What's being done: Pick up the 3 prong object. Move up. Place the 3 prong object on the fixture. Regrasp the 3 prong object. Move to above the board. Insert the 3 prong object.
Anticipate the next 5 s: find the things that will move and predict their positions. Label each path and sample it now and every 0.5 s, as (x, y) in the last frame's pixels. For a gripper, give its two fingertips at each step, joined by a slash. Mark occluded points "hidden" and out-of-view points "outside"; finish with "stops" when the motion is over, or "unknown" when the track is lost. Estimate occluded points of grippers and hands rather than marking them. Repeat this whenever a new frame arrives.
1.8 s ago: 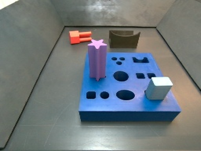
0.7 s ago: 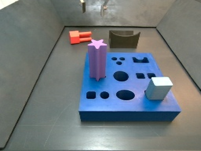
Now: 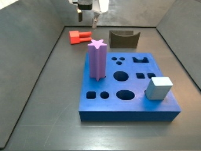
red three-prong object: (79, 37) (79, 37) (79, 37) (79, 38) (80, 38) (81, 38) (81, 36) (80, 28) (80, 16) (78, 3) (81, 0)
gripper: (94, 28)/(82, 22) (92, 35)/(82, 28) (92, 41)/(84, 34) (91, 44)/(84, 36) (89, 41)/(86, 38) (90, 41)/(87, 38) (90, 40)/(87, 37) (91, 31)/(87, 28) (91, 21)/(87, 18) (90, 7)/(86, 4) (94, 2)/outside

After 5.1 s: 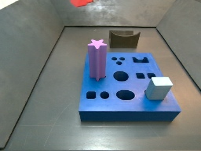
red three-prong object: (82, 0) (93, 0) (104, 0) (115, 0) (124, 0) (128, 2) (127, 14) (126, 29) (125, 31) stops
gripper: (96, 1)/outside (104, 1)/outside (111, 1)/outside (119, 2)/(109, 1) (126, 2)/(116, 2) (130, 5)/(121, 5) (128, 23)/(120, 22) (128, 36)/(120, 36) (134, 31)/(116, 30) (137, 16)/(118, 16) (142, 4)/(120, 3)

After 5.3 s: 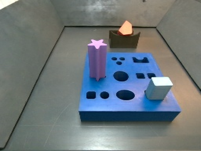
red three-prong object: (125, 31) (125, 31) (125, 31) (125, 31) (125, 31) (125, 31) (125, 31) (125, 31) (125, 31) (125, 30) (126, 24)
gripper: (144, 2)/(121, 0) (144, 2)/outside (143, 1)/outside outside outside outside (136, 8)/(116, 7) (134, 21)/(115, 22) (133, 32)/(114, 32) (133, 32)/(115, 33) (130, 25)/(121, 26)

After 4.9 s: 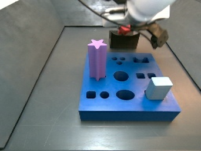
red three-prong object: (125, 27) (128, 12) (129, 1) hidden hidden hidden (109, 0) (109, 0) (110, 0) (113, 0) (115, 1)
gripper: (129, 28)/(121, 29) (132, 11)/(123, 13) outside outside outside outside outside outside outside outside outside

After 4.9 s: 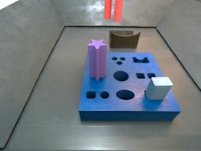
red three-prong object: (115, 0) (114, 3) (114, 11) (114, 19) (116, 26) (120, 33) (122, 40) (121, 43) stops
gripper: outside outside (122, 5)/(110, 2) (121, 16)/(110, 13) (124, 25)/(114, 22) (125, 30)/(116, 26) (127, 36)/(119, 33) (126, 38)/(117, 34) (126, 41)/(118, 37) stops

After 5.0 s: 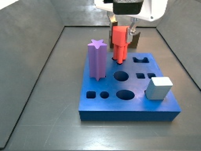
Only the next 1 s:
red three-prong object: (121, 44) (119, 46) (112, 53)
blue board with holes: (126, 86) (125, 86) (118, 85)
purple star peg: (97, 61) (97, 61) (90, 60)
light blue rectangular block: (159, 89) (158, 88) (150, 87)
gripper: (126, 41)/(117, 37) (124, 44)/(115, 40) (117, 51)/(109, 48)

